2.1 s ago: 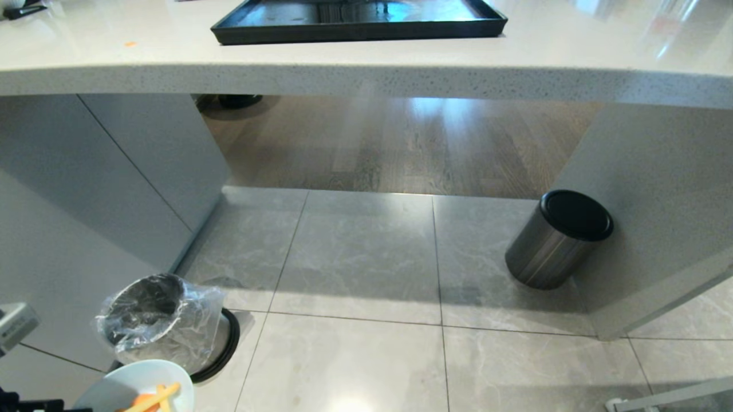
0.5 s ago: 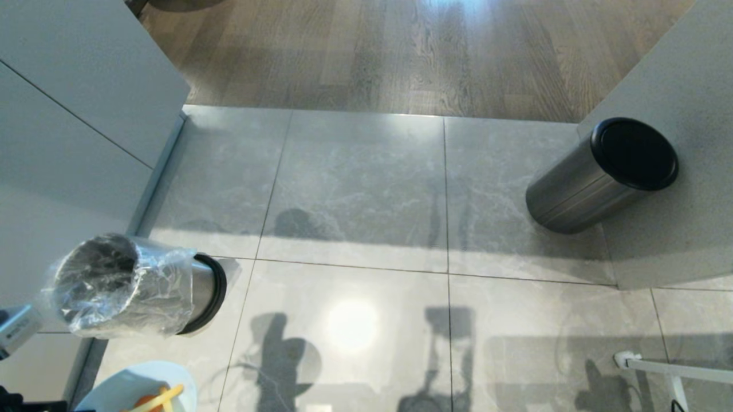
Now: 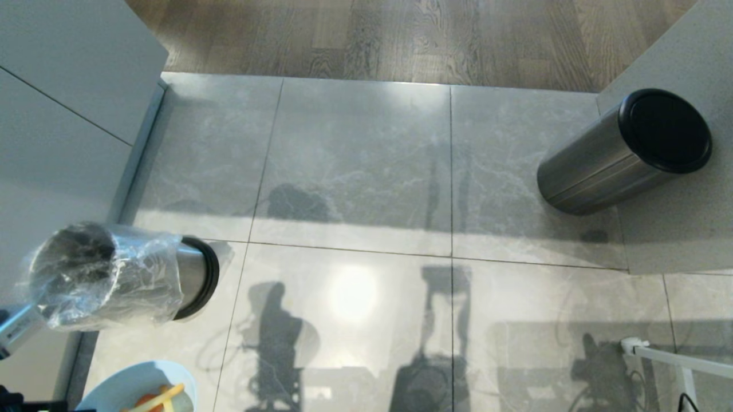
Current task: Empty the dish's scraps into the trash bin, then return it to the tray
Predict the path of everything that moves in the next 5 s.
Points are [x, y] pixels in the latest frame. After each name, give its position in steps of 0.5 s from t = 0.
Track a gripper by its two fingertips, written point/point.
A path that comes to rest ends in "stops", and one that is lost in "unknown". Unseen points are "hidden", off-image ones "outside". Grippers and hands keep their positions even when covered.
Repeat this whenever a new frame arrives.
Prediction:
light blue bowl: [136, 405] [133, 403] [136, 359] [97, 313] [44, 266] hidden hidden [0, 278] [2, 283] [10, 275] [9, 266]
fries and carrot scraps: [157, 404] [155, 402] [150, 360] [108, 313] [53, 266] hidden hidden hidden [10, 290] [15, 277] [13, 266]
robot's left gripper: outside outside [94, 370]/[97, 369] [85, 316]/[88, 315] [14, 275]/[16, 274] outside outside outside outside outside outside

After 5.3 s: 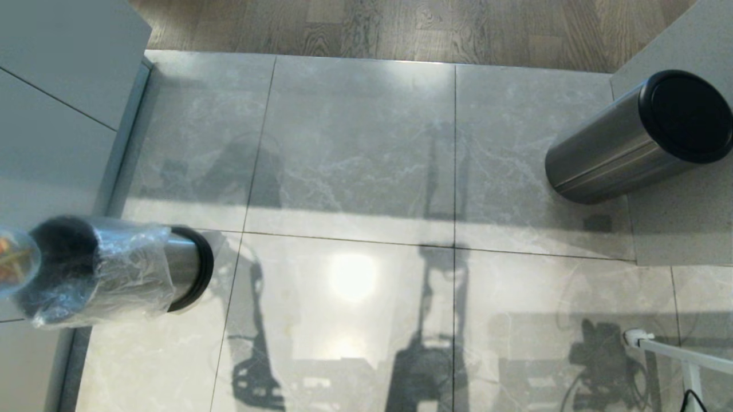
fries and carrot scraps: [8, 262] [1, 257] [3, 255] [2, 261] [5, 266] [3, 259] [10, 258] [36, 259] [61, 270] stops

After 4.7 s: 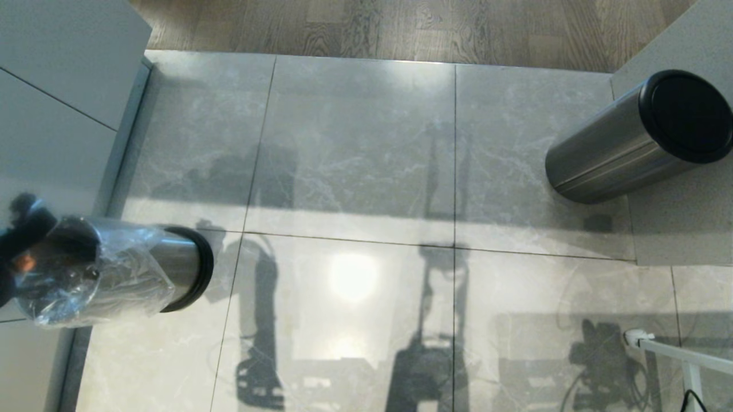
light blue bowl: [2, 270] [3, 273] [4, 275] [8, 274] [6, 272] [1, 279] hidden hidden [0, 328] [0, 342] [14, 369]
fries and carrot scraps: [55, 271] [65, 274] [74, 277] stops

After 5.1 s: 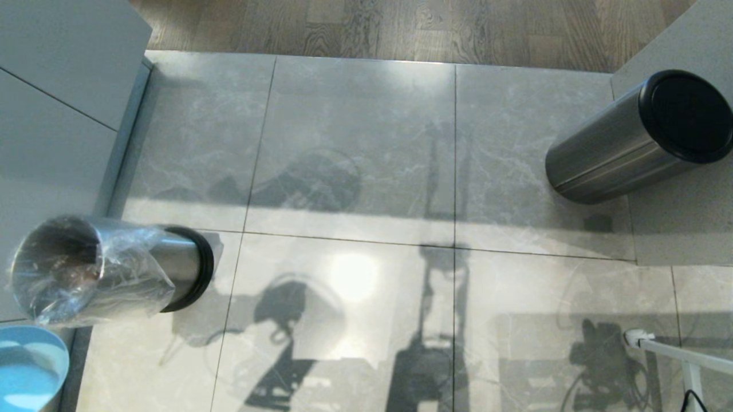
light blue bowl: [16, 373] [67, 369] [109, 356] [149, 340] [172, 341] [168, 356] [164, 371] [163, 371] stops
robot's left gripper: outside [11, 379]/[14, 379] [97, 365]/[100, 365] [120, 329]/[122, 329] [136, 337]/[138, 337] [127, 348]/[128, 348] [128, 366]/[130, 366] [127, 364]/[129, 365] [125, 366]/[128, 366] stops

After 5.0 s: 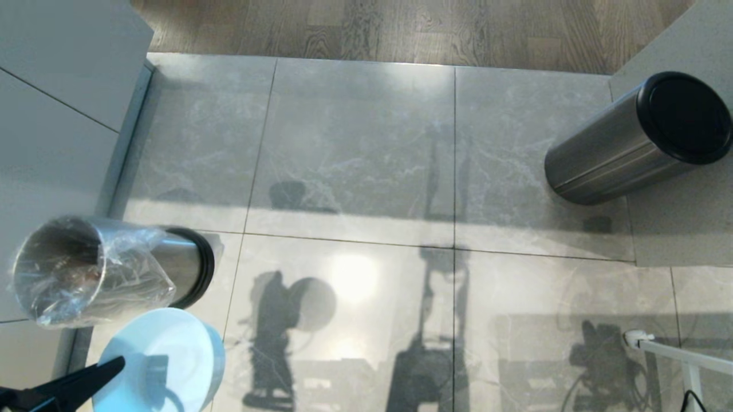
light blue bowl: [158, 368] [156, 369] [154, 370] [153, 370] [152, 370] [150, 371] [146, 386] [142, 405] [138, 411] stops
fries and carrot scraps: [80, 277] [99, 286] [114, 294] [127, 303] hidden hidden hidden [158, 342] stops
robot's left gripper: [121, 364]/[123, 364] [118, 364]/[120, 364] [117, 365]/[119, 365] [116, 364]/[118, 364] [114, 365]/[117, 365] [113, 366]/[115, 366] [110, 366]/[113, 366] [98, 410]/[100, 410] outside outside [95, 411]/[97, 411]

